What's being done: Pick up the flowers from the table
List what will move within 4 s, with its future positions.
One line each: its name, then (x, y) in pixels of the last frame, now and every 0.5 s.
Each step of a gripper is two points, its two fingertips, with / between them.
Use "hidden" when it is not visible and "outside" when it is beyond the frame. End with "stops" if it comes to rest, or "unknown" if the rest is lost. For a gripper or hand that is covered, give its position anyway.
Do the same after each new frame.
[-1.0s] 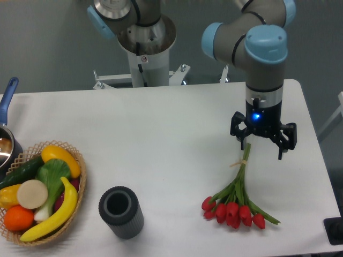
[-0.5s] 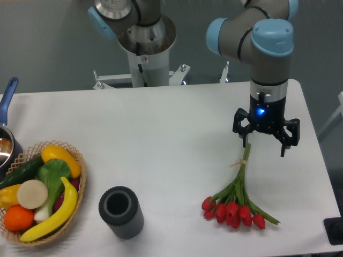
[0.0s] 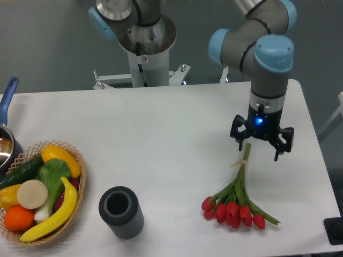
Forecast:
bunch of red tulips: (237, 199) (237, 199) (237, 199) (237, 199) (237, 199) (236, 198) (243, 198) (250, 198) (256, 199)
gripper: (275, 157)/(243, 148) (269, 169)/(240, 159) (264, 175)/(236, 164) (255, 179)/(228, 168) (252, 184)/(227, 173) (248, 184)/(232, 176) (245, 182)/(236, 178) (250, 184)/(243, 181) (260, 180)/(253, 177)

